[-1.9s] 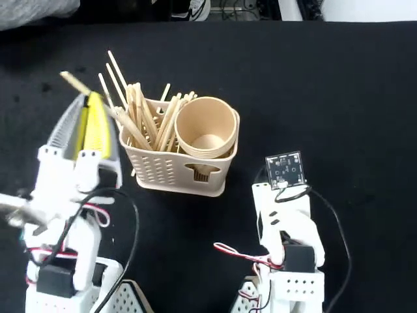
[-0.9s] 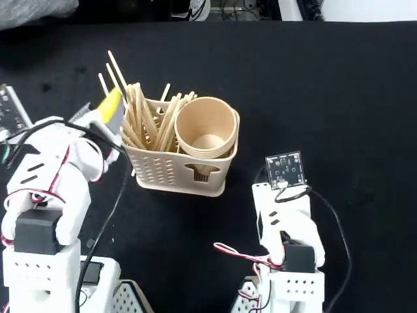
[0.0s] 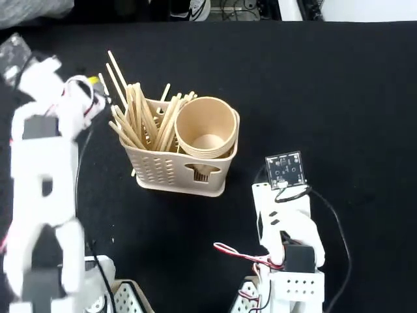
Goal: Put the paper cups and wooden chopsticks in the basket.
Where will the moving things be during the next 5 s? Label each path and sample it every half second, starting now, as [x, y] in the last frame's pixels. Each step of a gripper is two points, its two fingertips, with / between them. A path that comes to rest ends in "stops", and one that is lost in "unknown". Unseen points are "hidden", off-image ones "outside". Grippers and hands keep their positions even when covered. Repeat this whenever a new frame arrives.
wooden chopstick: [116, 115] [116, 115] [116, 115] [114, 115] [105, 120] [99, 120] [94, 115] [82, 96] [63, 71] [58, 87] [102, 115]
left gripper: [75, 90]/[97, 78] [84, 93]/[107, 83] [92, 103]/[115, 94] [98, 113]/[117, 106] [98, 117]/[107, 114] [94, 115]/[99, 113] [89, 109]/[94, 107] [81, 95]/[87, 92] [68, 79]/[76, 75] [64, 91]/[74, 89] [98, 99]/[116, 97]

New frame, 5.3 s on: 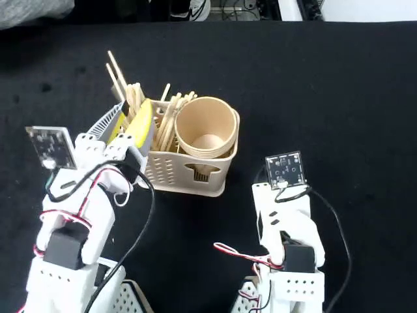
wooden chopstick: [136, 138] [136, 140] [136, 140] [136, 140] [135, 140] [134, 140] [177, 124] [197, 134] stops
wooden chopstick: [136, 132] [137, 141] [136, 142] [136, 142] [136, 141] [134, 141] [180, 124] [199, 133] stops
beige plastic basket: [180, 149] [180, 149] [180, 149] [180, 149] [179, 148] [177, 147] [205, 141] [229, 147] stops
stack of brown paper cups: [206, 130] [206, 130] [206, 130] [206, 130] [205, 130] [204, 128] [247, 123] [260, 126] stops
left gripper: [124, 101]/[149, 99] [91, 108]/[123, 100] [54, 116]/[81, 105] [64, 130]/[87, 124] [73, 132]/[96, 126] [73, 132]/[96, 125] [73, 132]/[96, 125] [108, 113]/[132, 112] [142, 113]/[168, 116] [143, 125]/[165, 130] [144, 131]/[152, 133]
right gripper: [263, 171]/[271, 170] [270, 168]/[279, 167] [278, 152]/[289, 152] [256, 130]/[274, 129] [227, 126]/[249, 121] [222, 129]/[240, 125] [256, 125]/[272, 124] [275, 127]/[288, 125] stops

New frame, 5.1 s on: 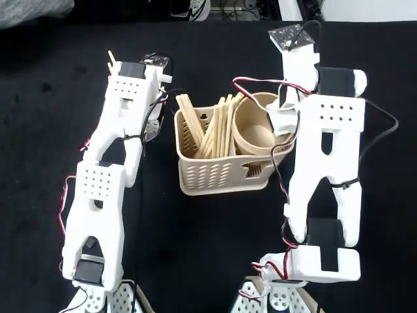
wooden chopstick: hidden hidden [105, 91] [97, 80] [167, 89] [198, 117] [200, 135] [194, 137] stops
left gripper: [144, 132]/[150, 134] [126, 123]/[132, 123] [110, 109]/[118, 108] [115, 96]/[126, 96] [169, 100]/[178, 102] [184, 111]/[202, 114] [143, 100]/[168, 98] [108, 85]/[131, 79] [114, 90]/[135, 83] [114, 96]/[132, 90] [114, 105]/[127, 100]

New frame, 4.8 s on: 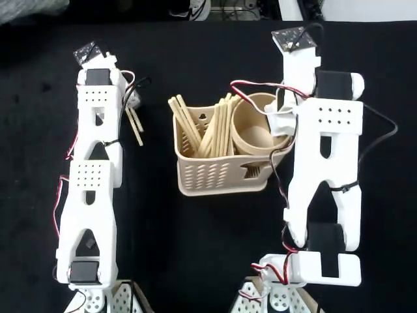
wooden chopstick: [124, 104] [116, 112] [118, 124] [119, 127] [118, 127] [114, 131] [115, 146] [117, 164] [119, 174] [120, 172] [119, 170]
wooden chopstick: [124, 92] [115, 101] [114, 100] [114, 97] [113, 98] stops
left gripper: [116, 102]/[130, 96] [112, 110]/[123, 106] [116, 133]/[133, 132] [118, 139]/[138, 140] [120, 145]/[132, 145] [115, 165]/[123, 165] [110, 182]/[120, 182] [103, 187]/[121, 192] [103, 182]/[127, 188] [117, 161]/[141, 165] [120, 151]/[135, 154]

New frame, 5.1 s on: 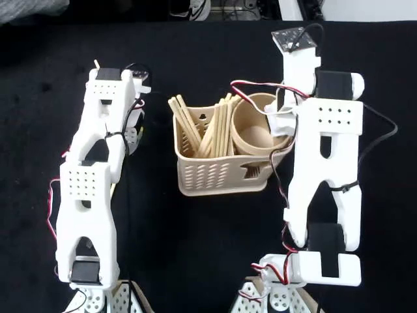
wooden chopstick: [119, 170] [114, 168] [100, 148] [78, 119] [66, 114] [101, 111] [164, 106] [183, 111] [193, 129] [195, 133] [195, 133]
left gripper: [120, 149]/[133, 152] [116, 147]/[125, 148] [100, 128]/[109, 129] [72, 109]/[83, 107] [56, 107]/[69, 105] [88, 101]/[100, 102] [151, 94]/[162, 95] [163, 90]/[178, 90] [136, 88]/[164, 86] [121, 82]/[148, 79] [108, 75]/[132, 70]
right gripper: [275, 130]/[287, 128] [275, 130]/[287, 128] [272, 130]/[288, 128] [270, 127]/[292, 125] [281, 128]/[304, 126] [293, 143]/[312, 142] [298, 159]/[307, 158] [299, 162]/[306, 160] [305, 161]/[312, 160] stops

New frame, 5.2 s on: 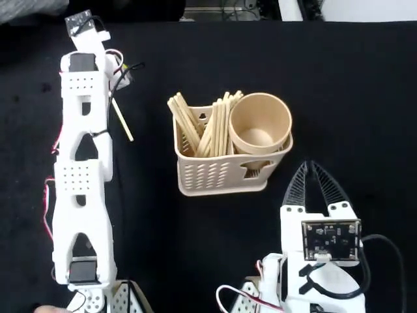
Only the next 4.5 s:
wooden chopstick: [113, 100] [113, 100] [113, 100] [108, 110] [114, 130] [122, 155] [123, 164] [123, 168] [121, 168] [116, 168]
left gripper: [103, 72]/[126, 67] [104, 86]/[123, 81] [106, 100]/[121, 95] [106, 114]/[114, 111] [112, 141]/[120, 141] [116, 155]/[128, 155] [117, 128]/[137, 130] [117, 123]/[138, 126] [116, 131]/[131, 133] [115, 136]/[122, 136]

